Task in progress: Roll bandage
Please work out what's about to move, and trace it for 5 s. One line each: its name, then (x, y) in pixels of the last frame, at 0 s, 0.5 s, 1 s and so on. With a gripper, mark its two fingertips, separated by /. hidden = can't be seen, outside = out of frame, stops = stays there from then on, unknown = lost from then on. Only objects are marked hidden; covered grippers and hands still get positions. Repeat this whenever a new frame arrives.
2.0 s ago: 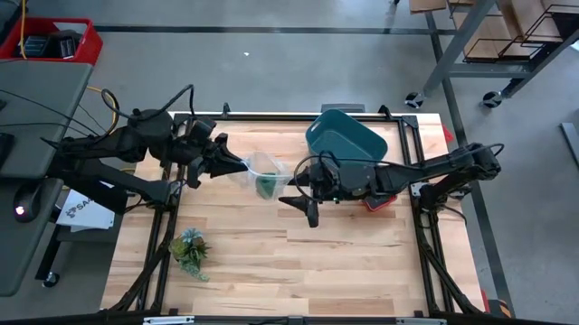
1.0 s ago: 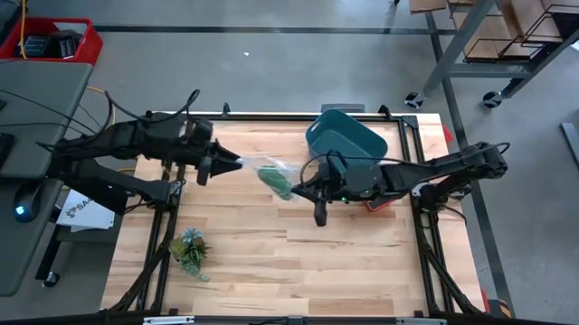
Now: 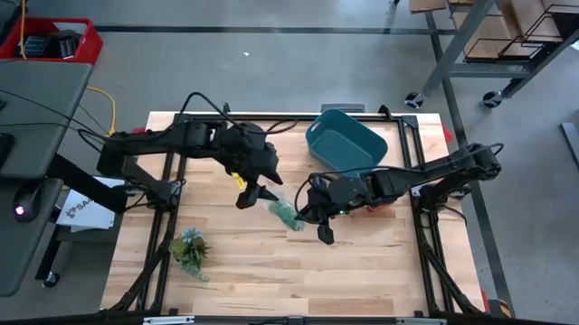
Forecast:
clear zip bag: (286, 211) (282, 215) (279, 218) (280, 214) (277, 206) (273, 197) (293, 183) (300, 186) (299, 187) (294, 184) (289, 182)
green bandage roll: (286, 215) (284, 219) (283, 223) (282, 217) (278, 208) (272, 199) (295, 185) (301, 192) (301, 194) (294, 188) (285, 186)
robot's left gripper: (281, 184)/(277, 199) (279, 195)/(274, 209) (277, 202)/(276, 203) (266, 192)/(266, 192) (265, 186)/(265, 186) (263, 176)/(263, 176) (280, 170)/(280, 170) (292, 169)/(292, 169) (264, 160)/(265, 168) (239, 170)/(239, 179) (246, 171)/(243, 182)
robot's right gripper: (295, 218)/(295, 218) (293, 221)/(293, 221) (294, 224)/(294, 224) (294, 220)/(294, 220) (286, 212)/(287, 204) (298, 194)/(302, 179) (290, 183)/(295, 169) (293, 181)/(297, 171) (297, 172)/(297, 172) (288, 175)/(288, 175) (289, 166)/(289, 166)

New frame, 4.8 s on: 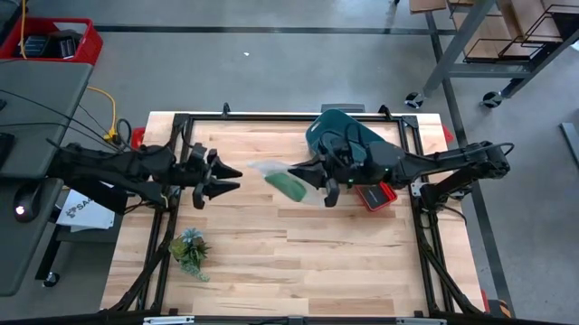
green bandage roll: (286, 186) (284, 187) (286, 191) (287, 190) (280, 184) (278, 195) (286, 197) (290, 195) (291, 194) (291, 193) (288, 190)
robot's left gripper: (242, 175)/(240, 185) (258, 169)/(256, 181) (255, 160)/(252, 173) (255, 170)/(254, 174) (252, 164)/(252, 166) (253, 169)/(246, 181) (247, 168)/(240, 182) (261, 172)/(255, 186) (261, 169)/(255, 183) (265, 168)/(258, 181) (263, 168)/(263, 168)

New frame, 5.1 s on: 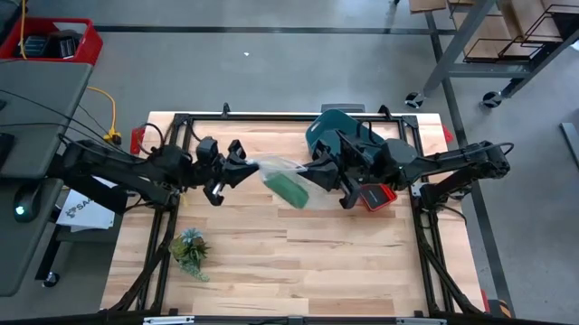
clear zip bag: (293, 183) (279, 176) (289, 178) (308, 179) (315, 178) (314, 177) (301, 174) (287, 165) (277, 160) stops
green bandage roll: (287, 190) (269, 179) (274, 181) (293, 178) (303, 175) (301, 176) (284, 176) (270, 167) (262, 162) stops
robot's left gripper: (260, 167)/(260, 167) (241, 160)/(241, 160) (272, 170)/(272, 170) (295, 171)/(295, 171) (297, 168)/(297, 168) (298, 168)/(298, 168) (291, 160)/(291, 160) (276, 152)/(276, 152) (260, 146)/(260, 146) stops
robot's right gripper: (297, 170)/(296, 170) (307, 177)/(302, 165) (299, 178)/(300, 166) (293, 181)/(295, 167) (294, 174)/(295, 168) (295, 171)/(295, 170) (296, 169)/(297, 169) (302, 172)/(302, 172) (293, 173)/(294, 171) (293, 166)/(298, 149) (292, 155)/(295, 145)

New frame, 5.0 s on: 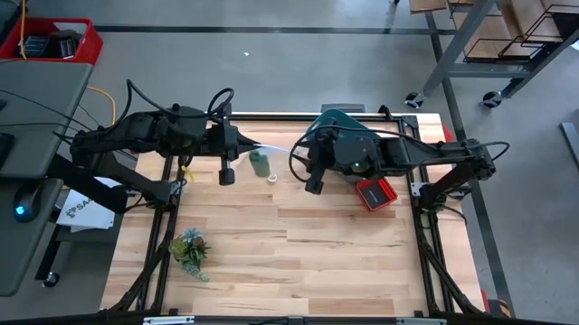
clear zip bag: (275, 161) (275, 162) (267, 162) (284, 184) (301, 206) (318, 228) (318, 229) (317, 229) stops
green bandage roll: (260, 163) (259, 164) (250, 162) (276, 183) (303, 204) (329, 225) (329, 226) (328, 225) stops
robot's left gripper: (260, 144)/(260, 144) (259, 145)/(259, 145) (251, 141)/(251, 141) (247, 134)/(247, 134) (240, 132)/(240, 132) (264, 184)/(264, 184) (270, 205)/(270, 205) (292, 228)/(292, 229) (296, 220)/(303, 224) (293, 208)/(301, 213) (294, 212)/(302, 217)
robot's right gripper: (292, 155)/(295, 145) (295, 152)/(295, 152) (298, 161)/(298, 161) (299, 166)/(300, 164) (313, 155)/(313, 155) (325, 205)/(327, 199) (314, 222)/(320, 214) (326, 218)/(332, 209) (337, 225)/(343, 217) (337, 223)/(344, 214) (336, 219)/(343, 210)

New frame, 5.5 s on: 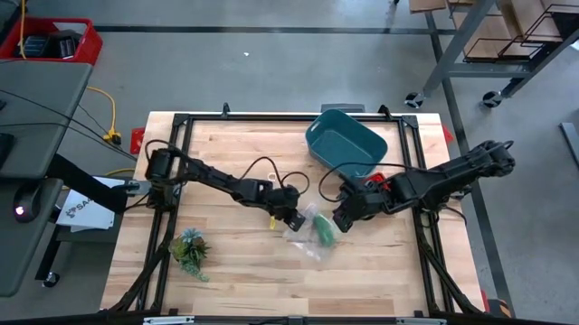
clear zip bag: (313, 231) (326, 208) (338, 184) (351, 161) (353, 160) (354, 158) (347, 166) (340, 176) (326, 201) (322, 211) (322, 211)
green bandage roll: (323, 229) (331, 206) (339, 182) (346, 159) (347, 159) (347, 158) (341, 166) (334, 176) (319, 202) (312, 214) (312, 214)
teal plastic bin: (346, 145) (346, 145) (346, 145) (346, 145) (346, 145) (346, 145) (338, 155) (327, 166) (310, 193) (305, 205) (305, 205)
robot's left gripper: (297, 219)/(297, 219) (305, 168)/(305, 168) (337, 124)/(337, 124) (336, 121)/(342, 125) (286, 98)/(293, 105) (227, 103)/(227, 104) (191, 118)/(191, 118) (206, 113)/(206, 113) (191, 114)/(191, 114) (200, 114)/(200, 114) (236, 162)/(236, 162)
robot's right gripper: (334, 212)/(341, 204) (344, 189)/(352, 182) (346, 186)/(354, 180) (347, 186)/(355, 180) (374, 153)/(379, 154) (360, 119)/(360, 119) (365, 116)/(365, 116) (334, 124)/(334, 124) (296, 153)/(296, 153) (351, 157)/(351, 157) (352, 187)/(352, 187)

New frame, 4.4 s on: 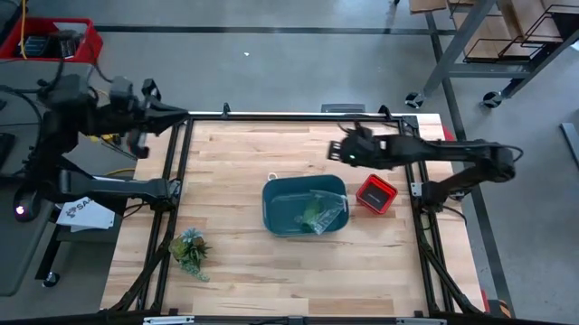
robot's left gripper: (192, 113)/(192, 113) (233, 154)/(233, 154) (241, 185)/(241, 185) (238, 187)/(238, 187) (229, 180)/(229, 180) (230, 176)/(230, 176) (235, 175)/(235, 175) (233, 181)/(233, 181) (238, 183)/(238, 183) (238, 193)/(238, 193) (238, 190)/(238, 190)
robot's right gripper: (337, 154)/(337, 154) (355, 179)/(355, 179) (348, 200)/(348, 200) (339, 199)/(339, 199) (340, 213)/(340, 213) (344, 218)/(344, 218) (347, 214)/(347, 214) (348, 213)/(348, 213) (345, 216)/(345, 216) (338, 218)/(338, 218) (337, 218)/(337, 218)

